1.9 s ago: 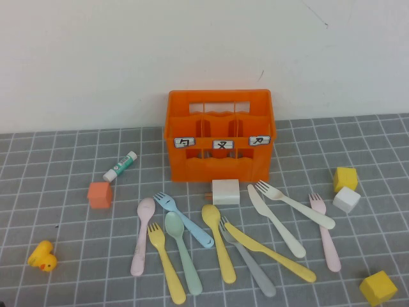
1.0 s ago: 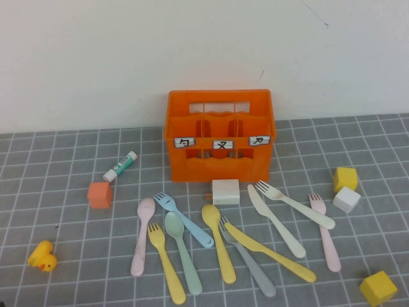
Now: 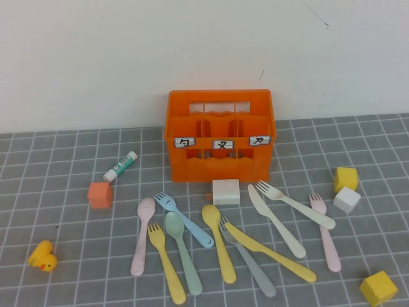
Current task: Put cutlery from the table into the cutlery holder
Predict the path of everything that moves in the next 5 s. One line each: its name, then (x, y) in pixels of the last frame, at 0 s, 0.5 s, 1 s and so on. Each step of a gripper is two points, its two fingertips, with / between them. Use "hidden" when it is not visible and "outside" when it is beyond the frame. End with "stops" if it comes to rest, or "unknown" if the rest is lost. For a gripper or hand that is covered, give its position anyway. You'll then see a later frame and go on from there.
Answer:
pink spoon: (142, 235) (142, 235) (142, 235) (142, 235) (142, 235) (142, 235) (142, 235) (139, 235) (129, 215) (124, 132) (159, 58)
yellow fork: (167, 263) (167, 263) (167, 263) (167, 263) (167, 263) (167, 263) (163, 271) stops
robot's left gripper: outside outside outside (107, 213)/(107, 213) (130, 213)/(132, 213) (133, 221)/(151, 223) (133, 227)/(150, 229) (137, 227)/(141, 227) (130, 213)/(135, 214) (119, 130)/(125, 131) (160, 29)/(166, 29)

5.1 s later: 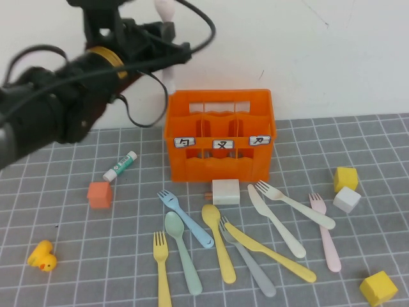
pink spoon: (167, 45) (190, 79) (192, 94) (193, 117) (194, 130) (197, 130) stops
white fork: (297, 205) (297, 205) (297, 205) (297, 205) (297, 205) (297, 205) (297, 205) (297, 205) (295, 207) (289, 213) (287, 216)
robot's left gripper: (168, 31)/(173, 31) (189, 73)/(194, 73) (194, 89)/(199, 90) (185, 83)/(202, 90) (133, 21)/(138, 23) (50, 87)/(50, 87) (19, 237)/(19, 237) (18, 237)/(18, 237) (24, 241)/(24, 241) stops
robot's right gripper: outside outside outside outside outside outside (385, 213)/(385, 213) (326, 226)/(336, 215) (306, 213)/(317, 202) (300, 229)/(310, 219) (302, 232)/(313, 224)

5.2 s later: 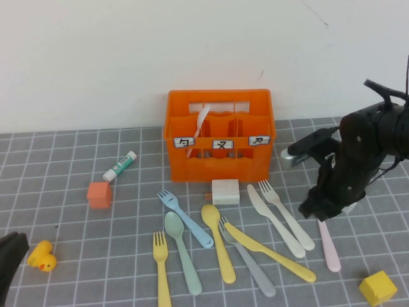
pink fork: (325, 233) (325, 233) (325, 233) (327, 235) (336, 239) (337, 188) (310, 85) (250, 57) (215, 98) (217, 136) (218, 143)
robot's left gripper: (22, 241)/(22, 241) (22, 241)/(22, 241) (22, 240)/(22, 241) (20, 240)/(20, 240) (20, 240)/(20, 240) (20, 240)/(20, 240) (19, 240)/(20, 240) (19, 240)/(19, 240) (19, 239)/(19, 239) (18, 239)/(18, 239) outside
robot's right gripper: (318, 217)/(331, 208) (314, 226)/(327, 219) (316, 229)/(328, 223) (318, 238)/(335, 229) (322, 238)/(327, 235) (331, 187)/(336, 183) (307, 66)/(314, 63) (235, 48)/(242, 45) (210, 99)/(216, 96) (201, 97)/(220, 87) outside

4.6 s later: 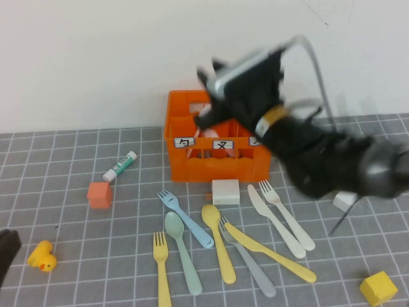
robot's left gripper: (15, 238)/(15, 238) outside outside outside outside outside outside stops
robot's right gripper: (200, 70)/(213, 62) outside outside outside outside outside outside outside outside outside outside

